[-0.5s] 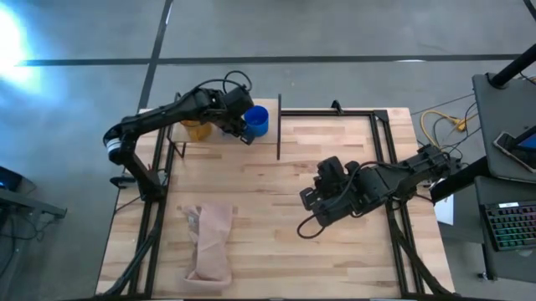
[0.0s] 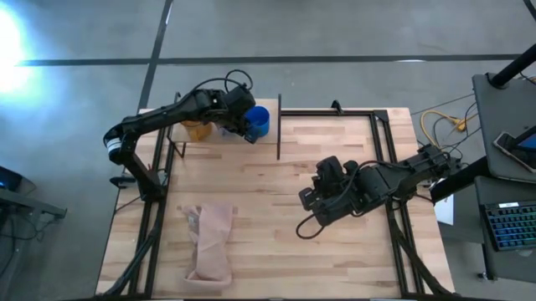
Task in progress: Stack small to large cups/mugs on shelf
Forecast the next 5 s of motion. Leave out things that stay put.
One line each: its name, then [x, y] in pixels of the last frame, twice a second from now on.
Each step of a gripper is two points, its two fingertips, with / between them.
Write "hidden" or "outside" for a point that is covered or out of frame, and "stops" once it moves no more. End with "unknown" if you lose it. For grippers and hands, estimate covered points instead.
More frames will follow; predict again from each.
robot's left gripper: [248, 128]/[248, 128] [253, 127]/[253, 127] [243, 123]/[243, 123] [232, 130]/[232, 130] [237, 150]/[237, 150] [236, 149]/[236, 149] [236, 149]/[236, 149] [232, 147]/[232, 147] [217, 173]/[217, 173] [192, 164]/[192, 164] [196, 174]/[196, 174]
robot's right gripper: [313, 178]/[313, 178] [312, 177]/[312, 177] [304, 170]/[304, 170] [287, 134]/[287, 134] [275, 127]/[275, 127] [268, 124]/[268, 124] [273, 115]/[273, 115] [294, 111]/[294, 111] [313, 159]/[313, 159] [323, 178]/[323, 178] [325, 183]/[325, 183]

